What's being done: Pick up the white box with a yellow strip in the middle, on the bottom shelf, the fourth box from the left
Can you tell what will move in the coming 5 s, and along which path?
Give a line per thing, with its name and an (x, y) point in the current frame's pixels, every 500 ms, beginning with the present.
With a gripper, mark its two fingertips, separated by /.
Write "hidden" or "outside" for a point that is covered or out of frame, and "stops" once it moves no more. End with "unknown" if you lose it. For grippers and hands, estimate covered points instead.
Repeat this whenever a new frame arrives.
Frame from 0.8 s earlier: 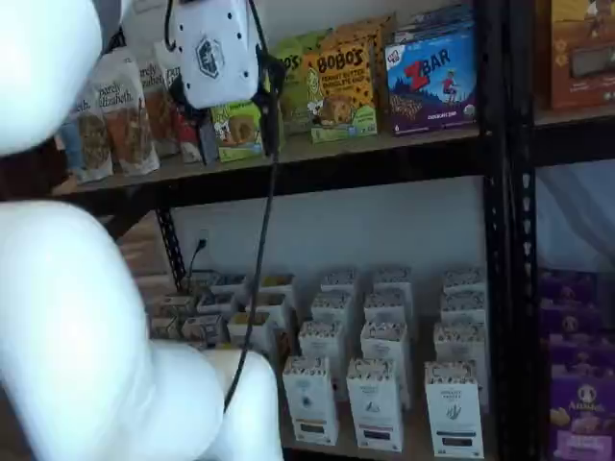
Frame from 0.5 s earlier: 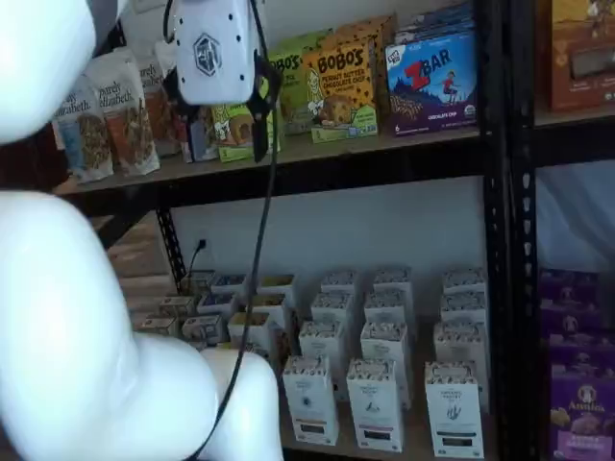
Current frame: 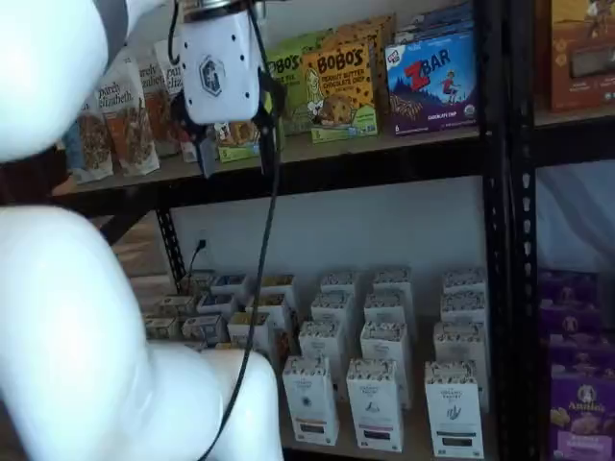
gripper: (210, 163)/(266, 160) (223, 193)/(274, 190) (235, 225)/(283, 222) (246, 261)/(292, 259) (252, 279)/(296, 277) (260, 296)/(302, 294) (270, 316)/(309, 313) (266, 332)/(305, 331) (269, 339)/(306, 338) (273, 340)/(308, 341) (275, 347)/(310, 348)

